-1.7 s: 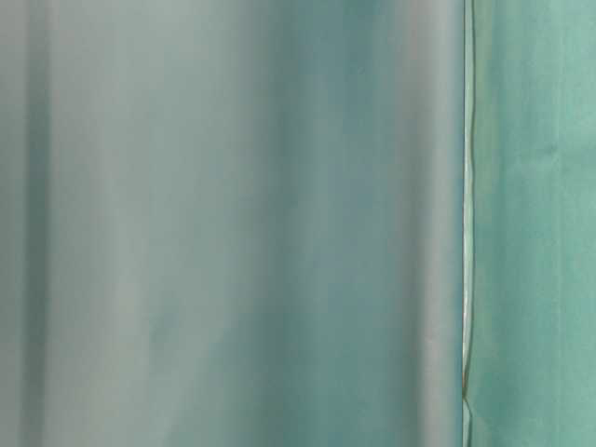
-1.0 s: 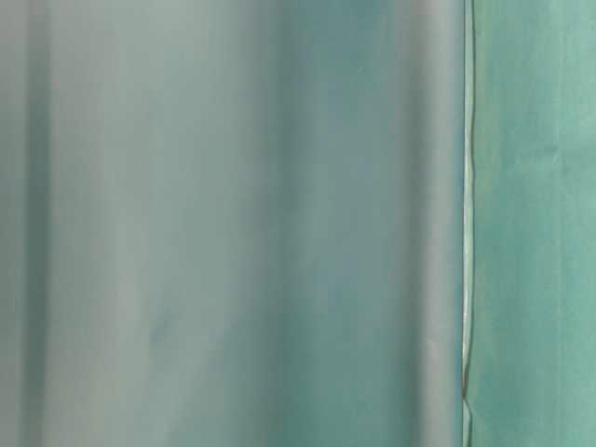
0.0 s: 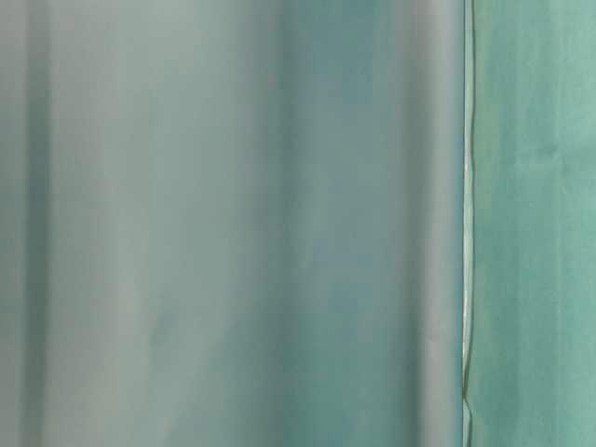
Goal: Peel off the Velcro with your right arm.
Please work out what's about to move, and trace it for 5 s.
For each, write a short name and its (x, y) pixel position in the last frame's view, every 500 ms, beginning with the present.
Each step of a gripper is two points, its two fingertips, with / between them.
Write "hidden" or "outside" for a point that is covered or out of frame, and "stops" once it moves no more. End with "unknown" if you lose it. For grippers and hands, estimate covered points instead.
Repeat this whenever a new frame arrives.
left gripper: outside outside (327, 299)/(318, 294) (398, 290)/(379, 282) (491, 266)/(459, 262) (559, 241)/(529, 239) (594, 226)/(579, 225) (594, 226)/(594, 225) (594, 225)/(594, 224) (594, 223)/(594, 221) (554, 230)/(550, 226)

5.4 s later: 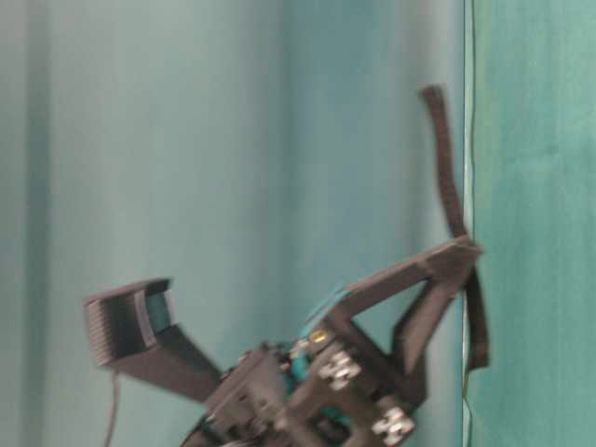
black Velcro strap: (459, 229) (355, 261) (291, 289) (258, 293) (255, 294) (261, 297) (265, 301) stops
left gripper: (475, 245)/(467, 240) (370, 274)/(361, 268) (298, 296)/(303, 295) (259, 293)/(273, 298) (256, 294)/(271, 299) (263, 298)/(278, 303) (267, 300)/(282, 304) stops
right gripper: outside outside outside (182, 11)/(239, 1) (184, 62)/(242, 25) (189, 124)/(248, 95) (198, 164)/(260, 143) (196, 165)/(258, 143) (209, 167)/(272, 145) (217, 170)/(281, 148) (215, 177)/(280, 157)

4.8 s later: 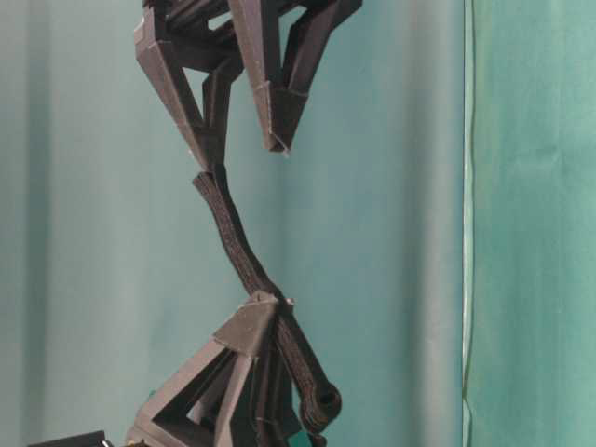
black Velcro strap: (266, 301) (269, 305) (270, 305) (272, 305) (274, 307) (277, 309) (267, 303) (259, 298) (256, 301) (253, 304) (253, 309)
left gripper: (267, 295)/(283, 302) (269, 296)/(285, 303) (270, 297)/(286, 303) (272, 299)/(287, 304) (273, 299)/(289, 305) (274, 300)/(290, 305) (261, 295)/(278, 300) (249, 291)/(267, 296) (245, 292)/(263, 297) (239, 293)/(257, 296) (237, 295)/(254, 298)
right gripper: (215, 170)/(277, 150) (216, 185)/(283, 165) (221, 190)/(259, 177) (222, 186)/(237, 184) (231, 188)/(243, 189) (242, 192)/(255, 194) (257, 218)/(271, 219) (270, 243)/(285, 243) (278, 266)/(292, 267) (285, 291)/(300, 292) (299, 312)/(314, 312)

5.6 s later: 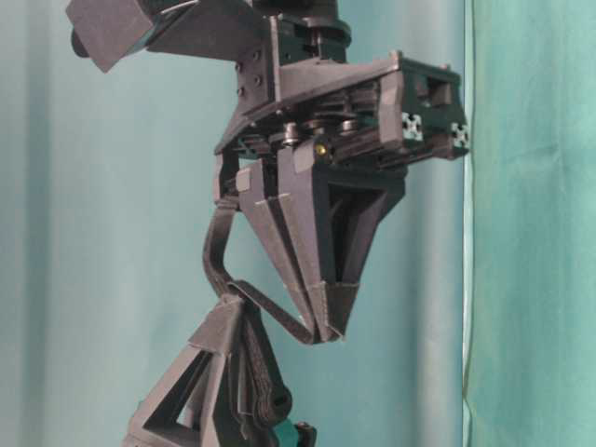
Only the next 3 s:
black Velcro strap: (253, 315) (253, 318) (245, 318) (248, 319) (251, 323) (244, 351) (235, 394)
left gripper: (234, 297)/(250, 300) (231, 296)/(247, 299) (222, 295)/(240, 298) (227, 300)/(245, 302) (236, 319)/(252, 321) (234, 361)/(249, 364) (229, 413)/(244, 415)
right gripper: (316, 338)/(331, 337) (353, 345)/(369, 343) (364, 348)/(381, 346) (373, 344)/(389, 341) (370, 307)/(415, 296) (353, 258)/(419, 236) (329, 213)/(399, 183)

